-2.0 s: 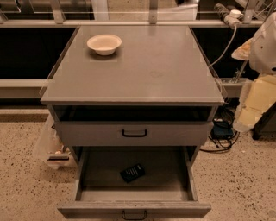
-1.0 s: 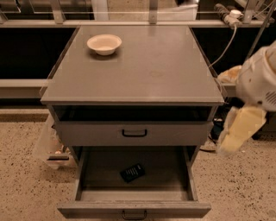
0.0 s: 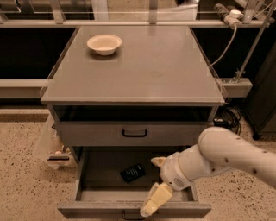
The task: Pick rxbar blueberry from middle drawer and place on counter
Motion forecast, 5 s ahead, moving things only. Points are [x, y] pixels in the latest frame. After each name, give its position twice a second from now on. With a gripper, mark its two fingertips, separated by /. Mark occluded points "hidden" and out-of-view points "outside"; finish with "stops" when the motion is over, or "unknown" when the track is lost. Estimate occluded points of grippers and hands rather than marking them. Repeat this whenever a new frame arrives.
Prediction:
robot gripper with yellow fingers: [144, 214]/[152, 161] [140, 211]/[151, 162] [140, 216]/[155, 170] [139, 210]/[157, 168] [137, 204]/[159, 166] [134, 199]/[156, 163] [125, 194]/[146, 157] [121, 192]/[142, 154] [123, 193]/[144, 157] [128, 192]/[149, 158] [129, 190]/[151, 158]

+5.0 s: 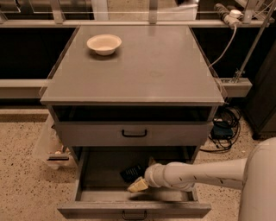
dark blue snack bar: [132, 173] [132, 173] [132, 173] [132, 173] [132, 172] [132, 172] [133, 174] [133, 177] [138, 178] [145, 178] [149, 183]
robot gripper with yellow fingers: [129, 190]/[151, 158] [127, 192]/[148, 159] [126, 192]/[146, 160] [124, 191]/[144, 161] [123, 190]/[141, 161] [126, 183]/[139, 164] [130, 178]/[138, 167] [132, 177]/[137, 169] [138, 173]/[140, 170] [144, 175]/[147, 172] [148, 179]/[151, 176]

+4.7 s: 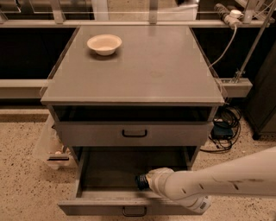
dark blue snack bar: [147, 181] [150, 183] [144, 177] [133, 164] [115, 145] [122, 146] [123, 134] [121, 115] [119, 97] [121, 80] [126, 69]
robot gripper with yellow fingers: [146, 177]/[148, 174] [149, 180]/[152, 176] [145, 173]/[147, 170] [135, 159]/[137, 155] [119, 138]/[121, 133] [127, 138]/[129, 134] [126, 125]/[129, 121] [123, 105]/[126, 101] [119, 86]/[122, 83] [121, 69]/[123, 66] [126, 59]/[128, 55]

